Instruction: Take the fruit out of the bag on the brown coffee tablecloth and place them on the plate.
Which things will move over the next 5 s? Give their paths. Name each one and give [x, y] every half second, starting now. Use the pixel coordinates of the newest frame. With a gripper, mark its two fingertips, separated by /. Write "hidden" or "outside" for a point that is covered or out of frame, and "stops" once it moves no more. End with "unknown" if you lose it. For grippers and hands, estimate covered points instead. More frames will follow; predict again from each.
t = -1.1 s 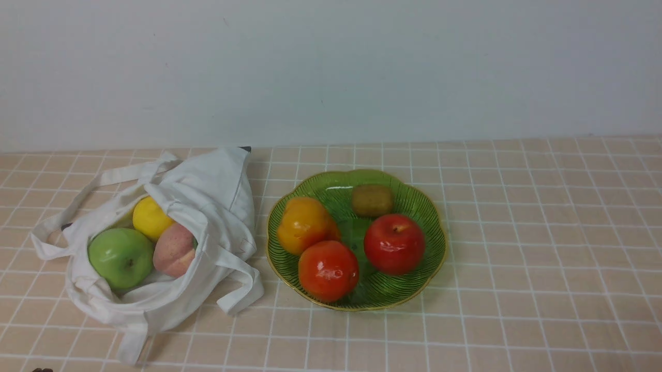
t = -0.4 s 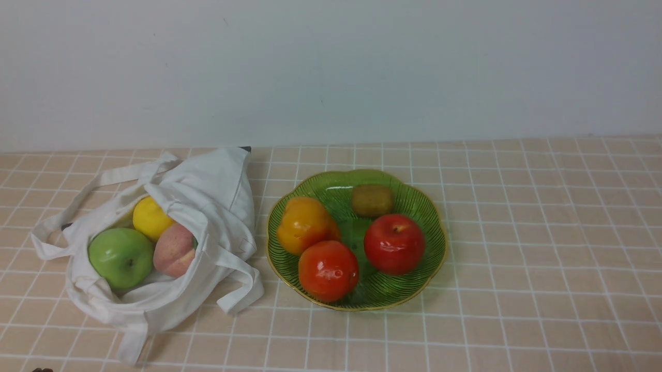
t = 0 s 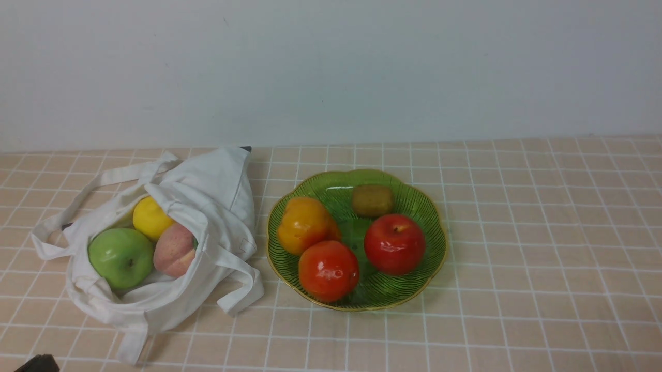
yellow lemon: [154, 218] [152, 218] [153, 218] [153, 219] [152, 220] [151, 219] [149, 222] [150, 221] [154, 219] [166, 207] [186, 185]
robot's left gripper: [53, 370]/[53, 370] outside [60, 261]/[60, 261] [128, 240]/[141, 243] [141, 218]/[180, 228] [130, 214]/[171, 220] [95, 198]/[141, 204] [114, 212]/[156, 218] [140, 209]/[180, 211] [147, 206]/[183, 208] [87, 199]/[132, 204]

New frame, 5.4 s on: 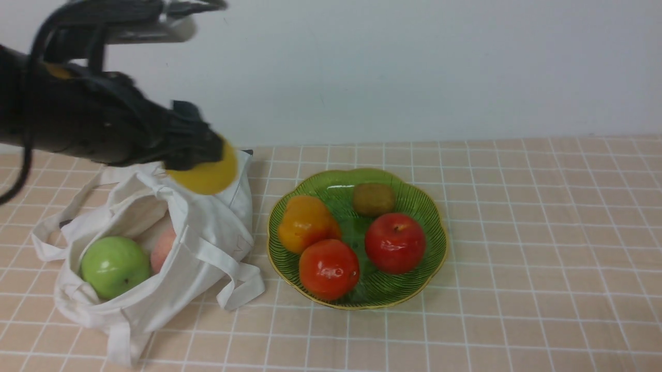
yellow lemon: [204, 166] [350, 189] [357, 221] stops
robot's left gripper: [178, 148]/[221, 151] [331, 171]/[368, 178] [335, 182]/[381, 195] [193, 96]/[194, 97] outside outside outside outside stops

